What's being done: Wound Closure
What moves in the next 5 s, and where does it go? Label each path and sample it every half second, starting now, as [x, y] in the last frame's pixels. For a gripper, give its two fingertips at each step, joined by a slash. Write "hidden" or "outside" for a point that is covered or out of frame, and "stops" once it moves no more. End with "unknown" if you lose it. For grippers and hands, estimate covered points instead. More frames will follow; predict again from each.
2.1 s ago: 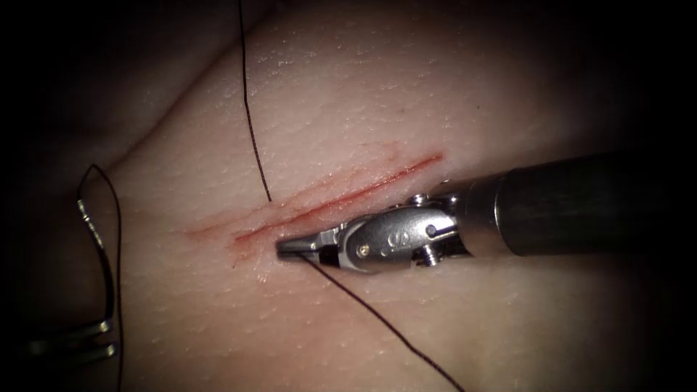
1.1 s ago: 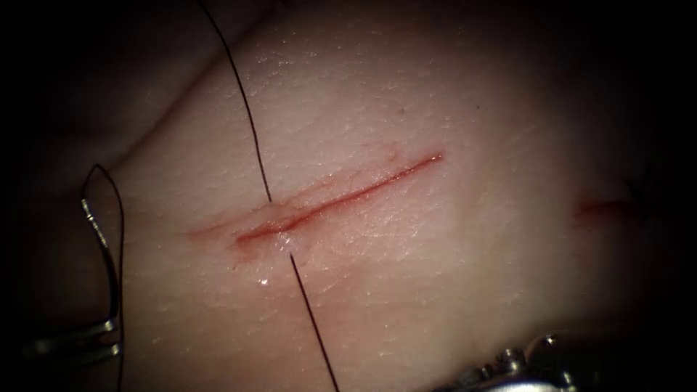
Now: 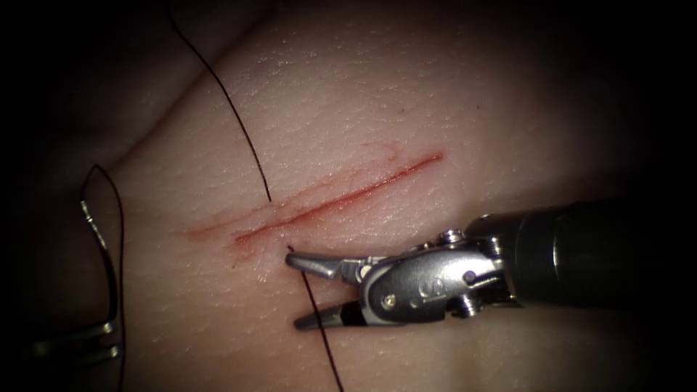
black suture thread: [294, 255] [296, 255] [298, 256] [296, 257] [294, 258] [297, 257] [298, 256] [298, 257] [297, 261] [303, 274] [312, 269]
right gripper: [286, 258]/[295, 324] [285, 256]/[290, 294] [284, 254]/[285, 264] [319, 315]/[320, 324] outside outside [293, 235]/[300, 295] [287, 236]/[291, 277] [304, 280]/[305, 289] [332, 346]/[335, 362] [339, 316]/[348, 365]

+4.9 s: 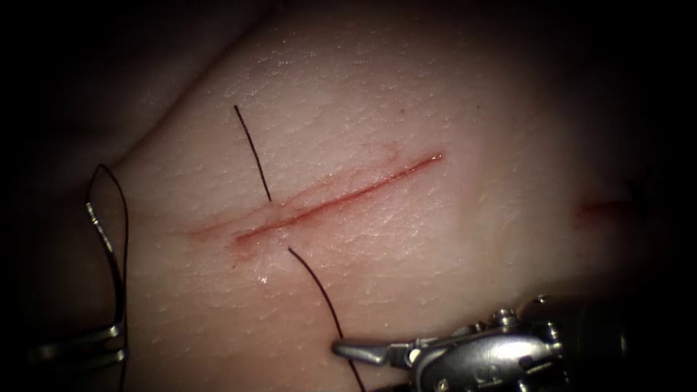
black suture thread: [310, 272] [319, 257] [321, 252] [321, 251] [321, 250] [321, 249] [319, 254] [316, 258] [316, 255] [316, 251] [316, 247]
curved metal needle: [114, 268] [114, 269] [113, 269] [109, 270] [109, 270] [109, 270] [107, 265] [105, 259] [110, 250] [118, 241] [124, 234]
left gripper: [121, 330]/[126, 355] [121, 332]/[126, 356] [119, 332]/[124, 356] [114, 332]/[120, 356] [114, 331]/[120, 355] [113, 331]/[120, 355] [112, 323]/[117, 347] [110, 315]/[115, 339] [110, 291]/[117, 322] [110, 262]/[120, 302] [102, 240]/[121, 308]
right gripper: [332, 347]/[344, 391] [366, 190]/[365, 255] [304, 127]/[288, 183] [258, 140]/[244, 181] [249, 150]/[243, 170] [243, 152]/[241, 160] [242, 149]/[240, 157] [242, 146]/[240, 155] [269, 137]/[263, 160] [302, 126]/[291, 167] [344, 114]/[331, 170]

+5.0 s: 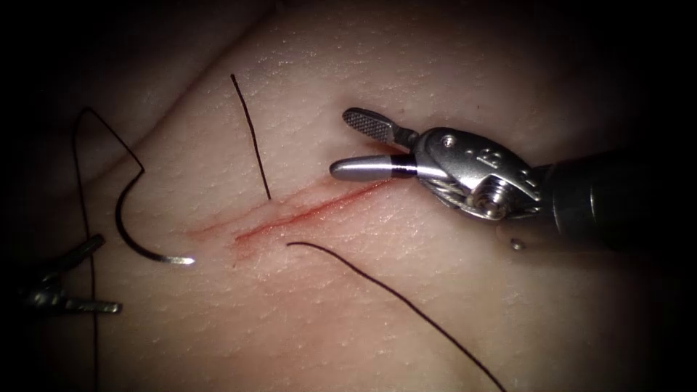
black suture thread: [316, 247] [316, 247] [316, 247] [316, 247] [317, 245] [321, 240] [325, 234] [297, 255] [280, 270] stops
left gripper: [102, 240]/[121, 308] [140, 276]/[157, 339] [226, 303]/[243, 363] [349, 306]/[367, 368] [423, 294]/[439, 355] [439, 301]/[448, 337] [455, 307]/[458, 320] [357, 300]/[359, 313] [298, 300]/[300, 313] [302, 300]/[305, 318] [310, 287]/[315, 318]
right gripper: [344, 114]/[331, 170] [362, 138]/[353, 177] [399, 150]/[391, 195] [435, 158]/[424, 220] [439, 173]/[427, 234] [438, 181]/[426, 242] [437, 188]/[425, 249] [386, 189]/[380, 257] [331, 198]/[331, 269] [291, 214]/[295, 272] [285, 224]/[287, 251]

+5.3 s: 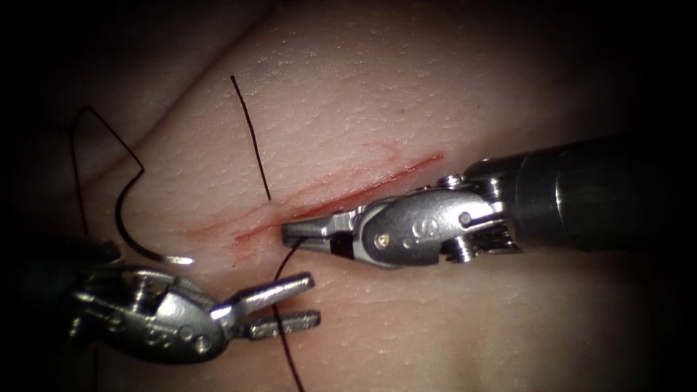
black suture thread: [282, 267] [276, 250] [280, 248] [283, 248] [258, 251] [222, 246] [208, 240] [206, 238] [207, 243] [213, 246] [220, 237]
left gripper: [314, 280]/[320, 318] [317, 258]/[343, 349] [308, 274]/[327, 349] [329, 300]/[341, 349] [309, 310]/[315, 331] [235, 300]/[240, 314] [190, 300]/[194, 314] [186, 305]/[190, 319] [195, 279]/[199, 293] [214, 241]/[218, 254] [235, 237]/[239, 249]
right gripper: [282, 229]/[283, 240] [284, 183]/[285, 193] [288, 169]/[288, 179] [287, 168]/[288, 178] [288, 175]/[289, 185] [306, 194]/[312, 228] [336, 168]/[343, 235] [312, 150]/[314, 191] [267, 181]/[269, 191] [253, 207]/[255, 217] [242, 200]/[244, 210]

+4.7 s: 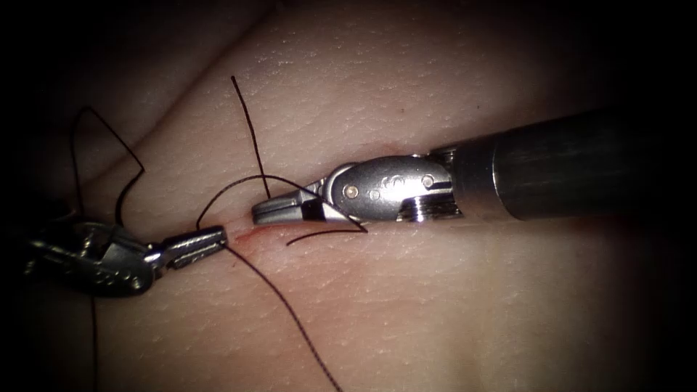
black suture thread: [219, 240] [221, 235] [237, 242] [257, 242] [259, 245] [262, 235] [265, 226] [266, 217] [260, 215] [249, 222] [240, 234]
left gripper: [223, 232]/[227, 244] [246, 242]/[249, 254] [266, 267]/[268, 279] [285, 264]/[285, 277] [274, 246]/[273, 260] [268, 207]/[267, 221] [261, 168]/[260, 181] [253, 144]/[252, 156] [237, 179]/[235, 191] [225, 198]/[223, 210] [227, 204]/[226, 215]
right gripper: [252, 210]/[254, 220] [234, 191]/[235, 201] [227, 157]/[229, 222] [224, 163]/[225, 226] [221, 184]/[223, 246] [215, 201]/[225, 262] [209, 218]/[227, 278] [207, 228]/[231, 287] [219, 206]/[242, 268] [228, 194]/[251, 258] [232, 190]/[252, 253]

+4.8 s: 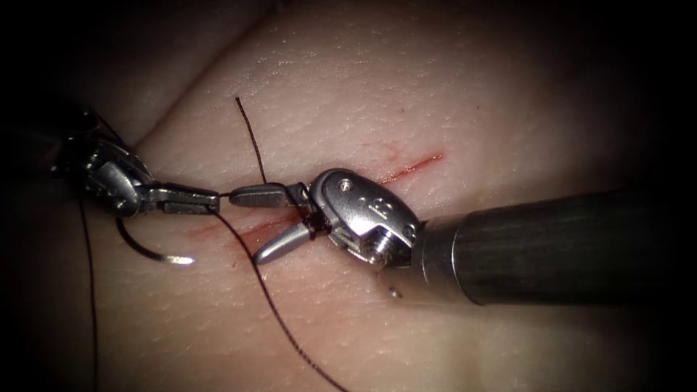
black suture thread: [237, 234] [245, 234] [252, 233] [255, 229] [258, 223] [259, 219] [256, 221] [256, 215] [274, 196] [271, 189] [269, 205]
left gripper: [220, 197]/[219, 208] [236, 215]/[236, 226] [253, 234]/[253, 245] [256, 230]/[256, 241] [256, 222]/[257, 232] [255, 215]/[256, 226] [249, 217]/[250, 228] [232, 196]/[233, 207] [207, 109]/[208, 119] [175, 33]/[176, 42] outside
right gripper: [230, 197]/[254, 261] [236, 180]/[250, 240] [243, 163]/[246, 219] [248, 146]/[240, 197] [252, 129]/[234, 176] [253, 114]/[227, 156] [242, 113]/[222, 143] [244, 136]/[241, 144] [258, 179]/[254, 187] [270, 223]/[266, 232] [274, 248]/[269, 257]

